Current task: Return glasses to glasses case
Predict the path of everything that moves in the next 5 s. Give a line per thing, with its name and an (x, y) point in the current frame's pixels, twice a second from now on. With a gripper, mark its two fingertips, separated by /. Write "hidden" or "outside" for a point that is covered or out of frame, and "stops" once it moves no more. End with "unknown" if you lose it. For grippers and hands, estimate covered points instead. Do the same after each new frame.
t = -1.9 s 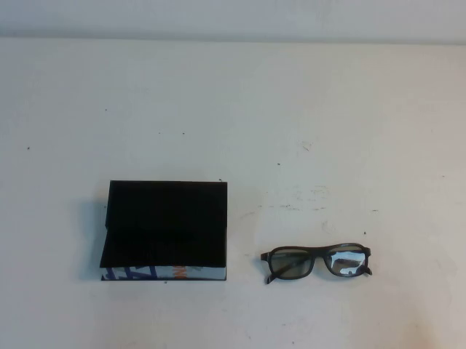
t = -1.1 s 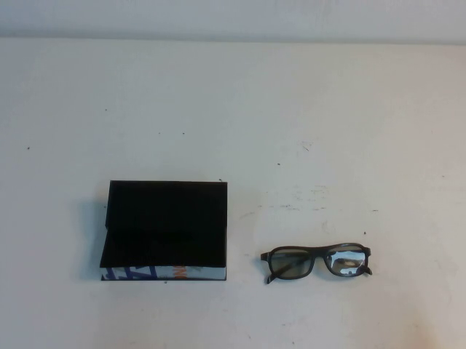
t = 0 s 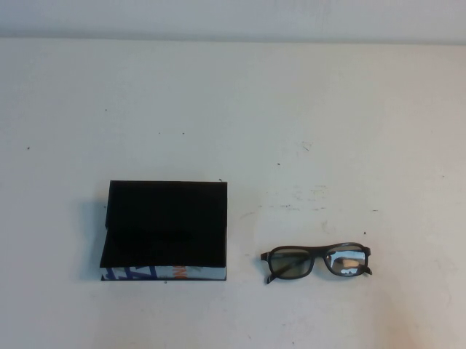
black-framed glasses: (317, 262) (317, 262) (317, 262) (317, 262) (317, 262) (317, 262) (317, 262) (312, 256) (300, 240) (243, 215) (194, 232)
robot's right gripper: outside outside (464, 314)/(464, 314) (393, 291)/(393, 291) (321, 257)/(320, 251) (316, 260)/(312, 234) (319, 271)/(314, 246) (320, 272)/(316, 253) (325, 270)/(324, 266) (245, 218)/(245, 215) (169, 237)/(169, 234)

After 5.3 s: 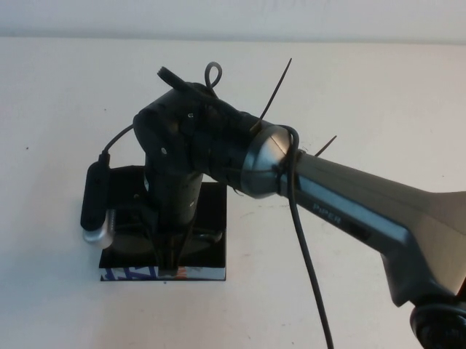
black-framed glasses: (165, 242) (167, 248) (168, 252) (165, 252) (164, 253) (165, 254) stops
robot's left gripper: outside outside outside outside outside outside outside outside outside outside (74, 284)/(74, 284)
robot's right gripper: (164, 243)/(164, 240) (167, 249)/(167, 245) (170, 257)/(170, 254) (166, 255)/(166, 252) (164, 257)/(164, 254) (165, 264)/(166, 248) (167, 243)/(169, 220) (227, 146)/(227, 146) (232, 142)/(232, 142) (238, 135)/(238, 135) (230, 145)/(230, 145)

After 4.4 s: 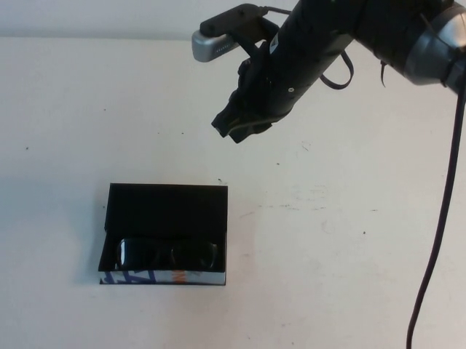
black glasses case: (165, 235) (165, 235) (165, 235) (165, 235) (165, 235) (165, 235) (165, 237) (165, 247) (165, 253) stops
robot's left gripper: outside (43, 285)/(43, 285) (145, 281)/(145, 281) (162, 287)/(162, 287) (163, 285)/(163, 285) (163, 285)/(163, 285) (163, 285)/(163, 285) (163, 281)/(163, 281) (156, 281)/(156, 281) (97, 243)/(97, 243) outside
robot's right gripper: (236, 133)/(236, 133) (229, 146)/(229, 146) (227, 136)/(227, 136) (207, 145)/(207, 145) (205, 169)/(205, 169) (201, 169)/(201, 169) (191, 181)/(191, 181) (179, 198)/(179, 198) (170, 239)/(170, 239) (177, 256)/(177, 256) (180, 249)/(180, 249)

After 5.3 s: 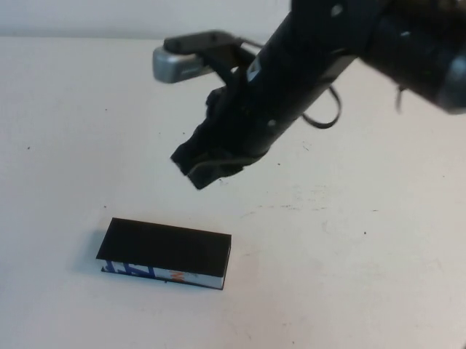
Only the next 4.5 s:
robot's right gripper: (198, 178)/(198, 178) (379, 245)/(379, 245) outside outside outside outside outside stops

